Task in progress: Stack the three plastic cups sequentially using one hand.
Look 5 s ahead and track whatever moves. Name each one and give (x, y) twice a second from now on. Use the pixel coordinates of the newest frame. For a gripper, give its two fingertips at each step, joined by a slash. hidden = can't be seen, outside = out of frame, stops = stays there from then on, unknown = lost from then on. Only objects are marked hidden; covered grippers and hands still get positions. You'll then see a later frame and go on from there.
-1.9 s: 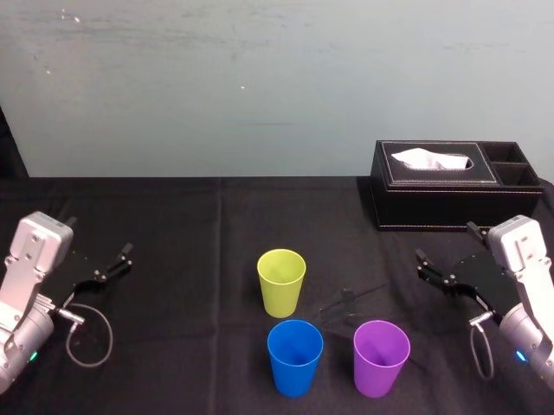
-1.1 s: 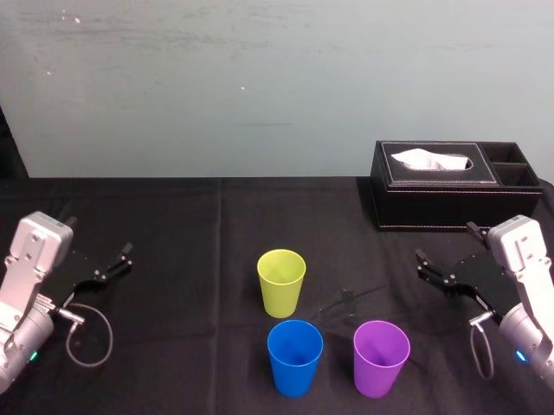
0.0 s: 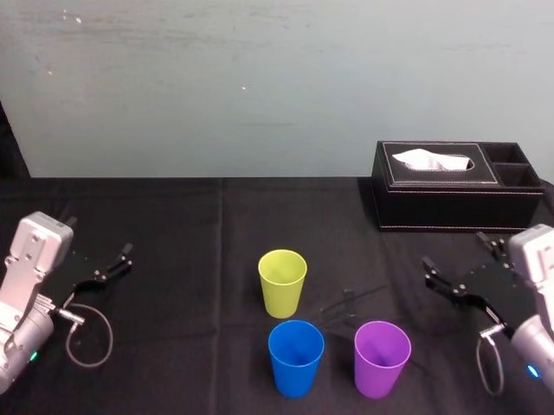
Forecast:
purple plastic cup: (381, 358) (381, 358) (381, 358) (381, 358) (381, 358) (381, 358) (381, 358) (381, 358) (377, 359) (377, 357) (366, 291)
robot's right gripper: (426, 257)/(474, 235) (438, 310)/(484, 287) (439, 371)/(481, 342) (396, 413)/(434, 376) (377, 400)/(416, 367) (361, 392)/(400, 359) (354, 384)/(394, 352) (349, 379)/(388, 348) (352, 376)/(385, 350) (356, 373)/(384, 351) (352, 318)/(381, 297)

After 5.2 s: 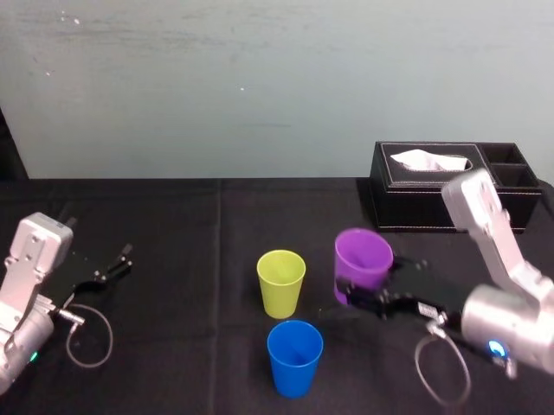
purple plastic cup: (362, 265) (319, 227) (305, 232) (290, 237) (282, 242) (282, 244) (281, 246) (281, 251) (281, 275) stops
robot's right gripper: (340, 282)/(368, 262) (298, 240)/(326, 221) (275, 241)/(302, 222) (266, 248)/(292, 229) (262, 254)/(288, 235) (264, 256)/(290, 237) (263, 258)/(288, 239) (261, 259)/(291, 237) (259, 262)/(295, 235) (262, 256)/(298, 229) (291, 263)/(328, 228)

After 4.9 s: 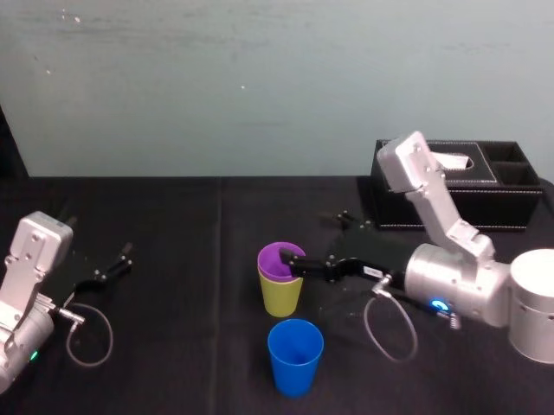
robot's right gripper: (283, 254)/(320, 221) (321, 324)/(354, 278) (349, 389)/(381, 336) (337, 402)/(369, 350) (314, 400)/(348, 351) (300, 396)/(334, 351) (286, 391)/(320, 348) (280, 387)/(314, 345) (276, 384)/(311, 342) stops

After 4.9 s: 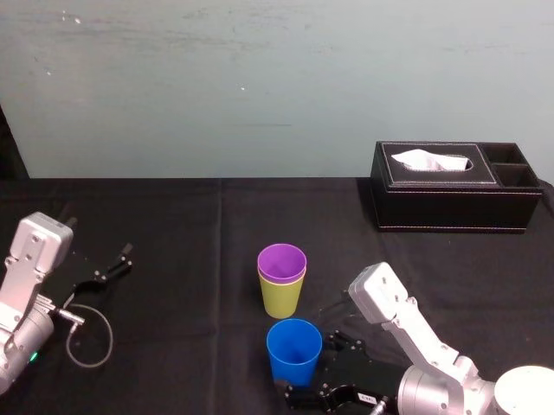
blue plastic cup: (293, 354) (293, 354) (293, 354) (294, 354) (294, 354) (294, 320) (286, 261) (286, 237) (286, 224) (287, 228) (287, 231)
robot's right gripper: (277, 381)/(312, 341) (273, 380)/(309, 340) (270, 378)/(305, 338) (272, 376)/(302, 341) (275, 372)/(299, 344) (275, 338)/(300, 309) (265, 279)/(289, 251) (266, 241)/(289, 215) (268, 238)/(291, 214) (270, 243)/(293, 219) (269, 246)/(292, 223)

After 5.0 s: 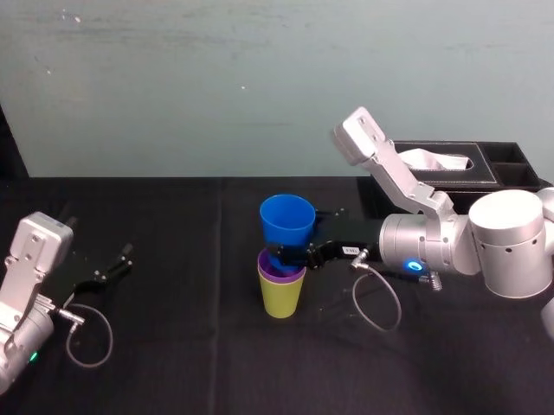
blue plastic cup: (287, 231) (286, 232) (283, 235) (281, 238) (282, 241) (282, 244) (282, 248) (282, 262) (282, 270) stops
robot's right gripper: (269, 246)/(292, 223) (269, 247)/(292, 223) (266, 249)/(288, 225) (264, 253)/(287, 230) (265, 257)/(288, 234) (265, 260)/(288, 237) (265, 260)/(288, 238) (262, 263)/(290, 235) (260, 264)/(292, 232) (263, 236)/(299, 203) (307, 222)/(351, 200)

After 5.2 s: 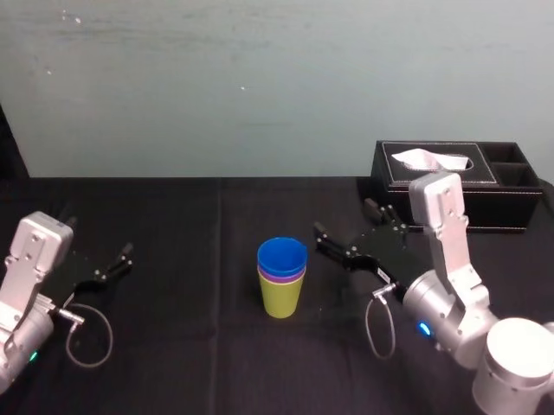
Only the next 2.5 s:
robot's right gripper: (319, 224)/(366, 204) (340, 235)/(390, 222) (334, 264)/(382, 251) stops

